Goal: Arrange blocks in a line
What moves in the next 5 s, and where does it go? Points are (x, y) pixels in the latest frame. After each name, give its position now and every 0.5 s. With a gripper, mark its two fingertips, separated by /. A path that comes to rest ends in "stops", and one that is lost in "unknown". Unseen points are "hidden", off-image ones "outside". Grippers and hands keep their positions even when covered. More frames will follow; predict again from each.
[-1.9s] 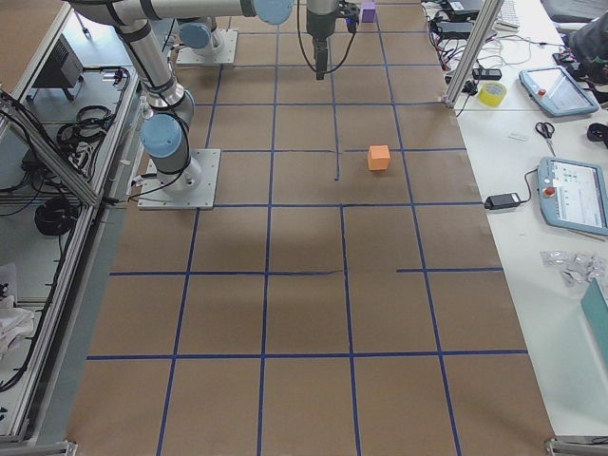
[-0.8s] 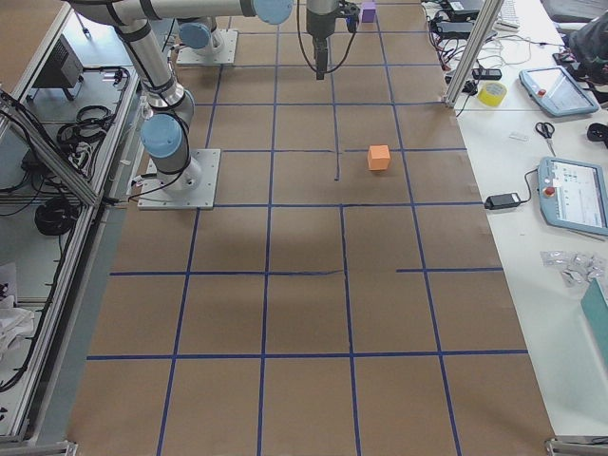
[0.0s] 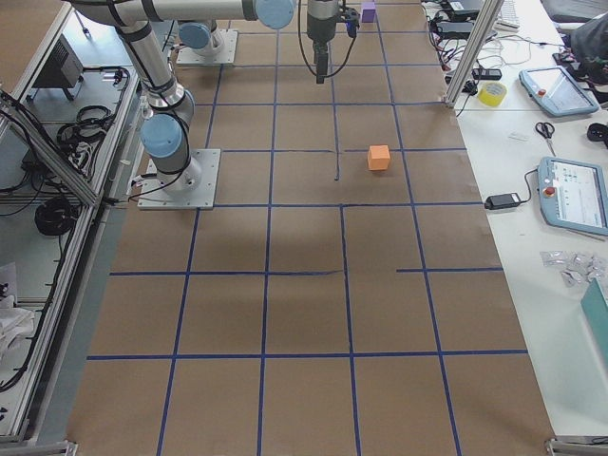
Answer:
orange block: (378, 158) (378, 158) (378, 158) (378, 158) (378, 158) (378, 158) (380, 150) (384, 132) (373, 101) (366, 88) (363, 87)
robot's right gripper: (318, 65)/(320, 84) (339, 79)/(343, 97) (363, 102)/(368, 121) (377, 128)/(382, 146) (380, 145)/(384, 163) (378, 150)/(381, 168) (379, 154)/(381, 166) (384, 128)/(386, 139) (372, 96)/(372, 106) (366, 85)/(365, 95) (364, 84)/(363, 93)

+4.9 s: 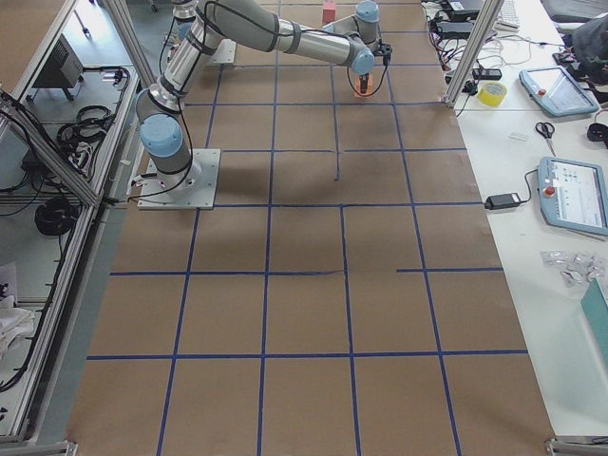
orange block: (363, 86) (362, 87) (362, 87) (362, 87) (362, 87) (362, 87) (362, 87) (363, 86) (364, 83) (366, 75) (371, 37)
robot's left gripper: outside outside outside outside outside (351, 10)/(355, 19) (365, 49)/(369, 59) (368, 71)/(370, 83) (369, 81)/(370, 93) (373, 76)/(374, 83) (378, 34)/(381, 40)
robot's right gripper: (364, 85)/(364, 94) (363, 79)/(362, 93) (363, 67)/(362, 83) (371, 62)/(375, 79) (361, 81)/(369, 99) (345, 82)/(352, 101) (342, 81)/(349, 100) (341, 78)/(348, 97) (340, 76)/(347, 95) (338, 74)/(345, 93) (325, 73)/(331, 93)

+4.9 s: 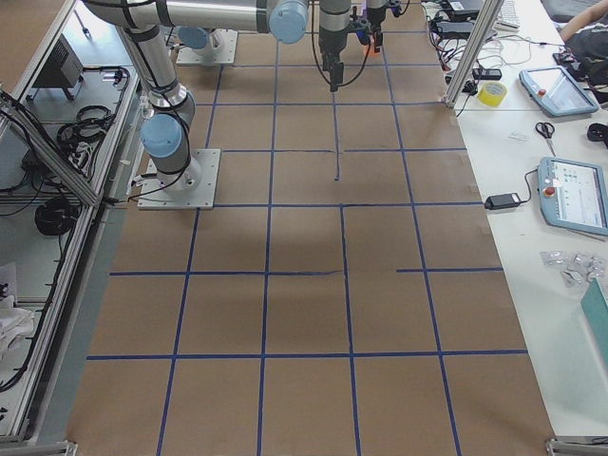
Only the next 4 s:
orange block: (373, 42) (364, 25) (357, 13) (352, 13) stops
robot's left gripper: (378, 46)/(380, 53) (374, 10)/(377, 16) outside/(366, 3) outside/(361, 4) (358, 7)/(360, 12) (357, 12)/(358, 17) (355, 10)/(357, 18) outside/(357, 5) outside
robot's right gripper: (327, 73)/(334, 92) (324, 75)/(330, 94) (324, 75)/(331, 94) (323, 75)/(330, 94) (321, 77)/(327, 96) (316, 68)/(322, 86) stops

